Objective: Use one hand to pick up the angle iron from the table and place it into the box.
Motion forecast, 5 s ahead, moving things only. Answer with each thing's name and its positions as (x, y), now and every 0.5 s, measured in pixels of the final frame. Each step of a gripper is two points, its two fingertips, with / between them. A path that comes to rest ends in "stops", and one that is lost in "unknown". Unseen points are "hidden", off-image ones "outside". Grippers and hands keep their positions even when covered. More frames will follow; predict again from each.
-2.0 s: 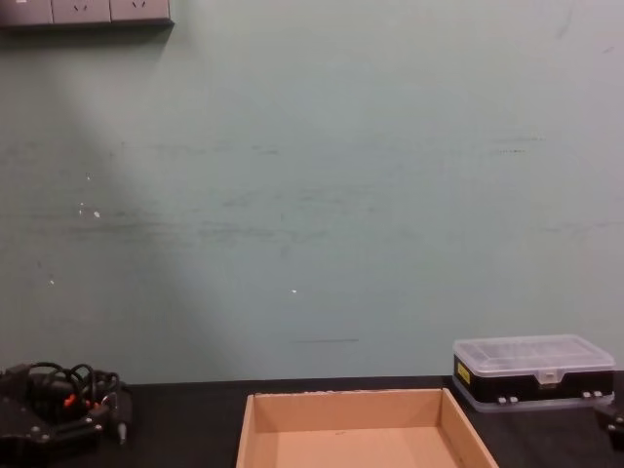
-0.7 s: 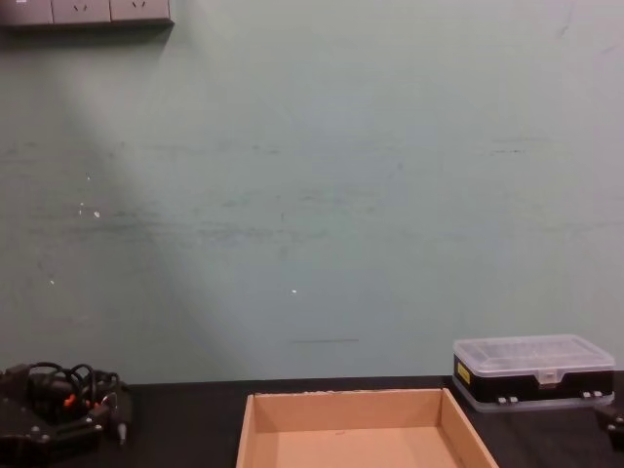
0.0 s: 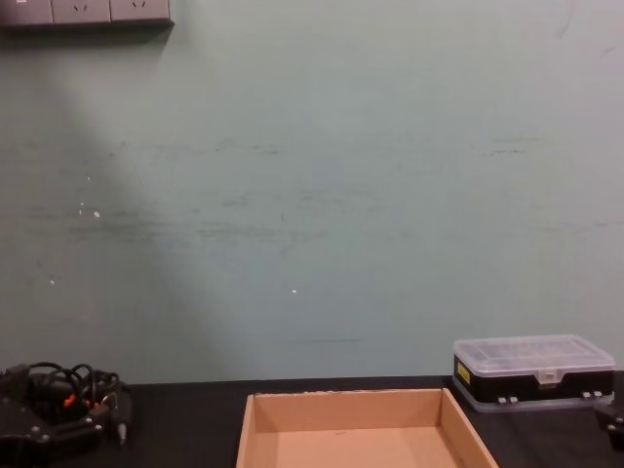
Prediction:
robot's right gripper: (603, 417)/outside (605, 381)/outside (611, 315)/outside (618, 366)/outside outside/(617, 431) outside outside outside outside outside outside

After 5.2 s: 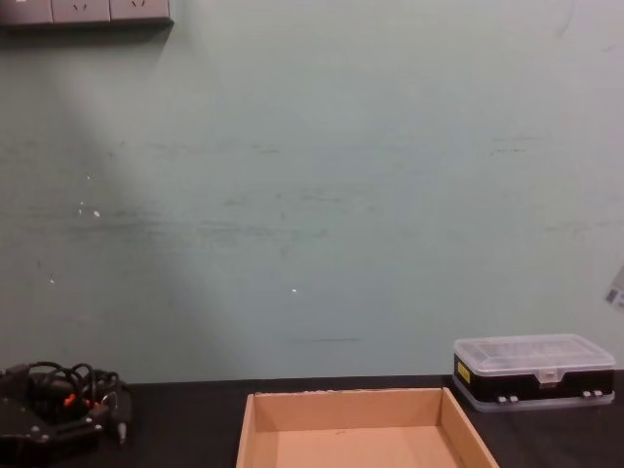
silver angle iron: hidden hidden (469, 403) (429, 407) (423, 449) (421, 463) stops
robot's right gripper: outside outside (472, 419)/(472, 383) (424, 420)/(432, 389) (424, 463)/(433, 431) outside/(441, 420) (425, 437)/(445, 374) (473, 367)/(479, 306) (542, 462)/(518, 379) outside outside

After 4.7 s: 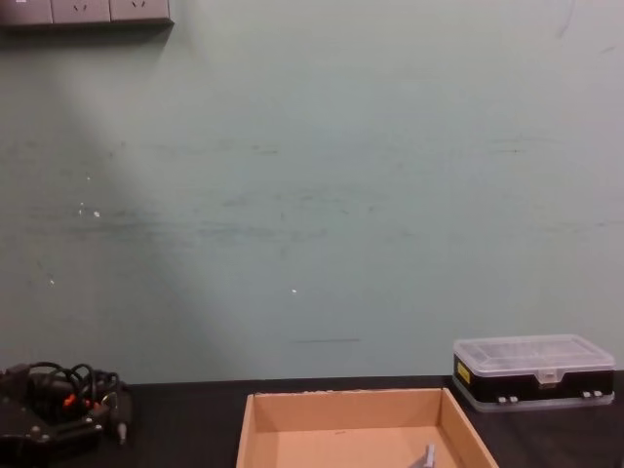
silver angle iron: hidden hidden hidden hidden hidden hidden hidden hidden (398, 403) (362, 401) (341, 440)
robot's right gripper: outside outside outside outside outside outside outside outside (402, 412)/(406, 375) (359, 401)/(372, 370) (331, 443)/(344, 412)

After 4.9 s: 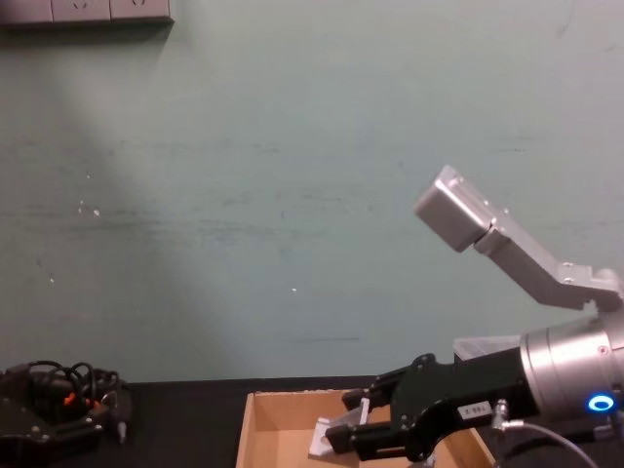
silver angle iron: (341, 435) (342, 458) stops
robot's right gripper: (336, 436)/(350, 406) (324, 458)/(338, 421) outside/(343, 409) (328, 453)/(356, 385) (375, 407)/(402, 342) outside/(427, 413) outside outside outside outside outside

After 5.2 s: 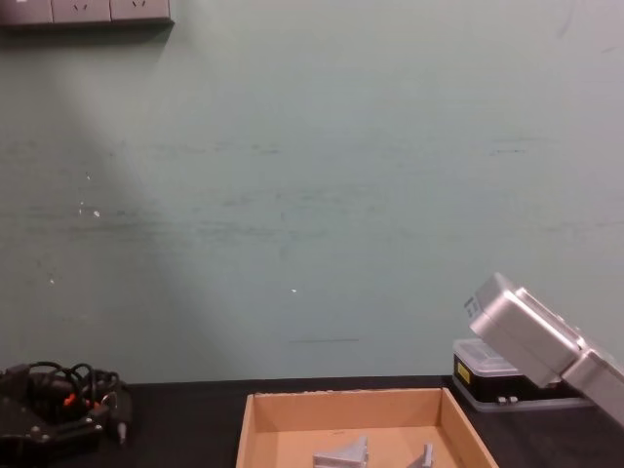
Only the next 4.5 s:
silver angle iron: hidden hidden hidden (354, 415) (337, 457) hidden hidden hidden hidden hidden
robot's right gripper: outside outside (353, 394)/(366, 365) (325, 411)/(339, 383) (310, 461)/(324, 430) outside/(326, 427) (305, 459)/(337, 394) (395, 347)/(445, 301) (563, 363)/outside (585, 383)/outside

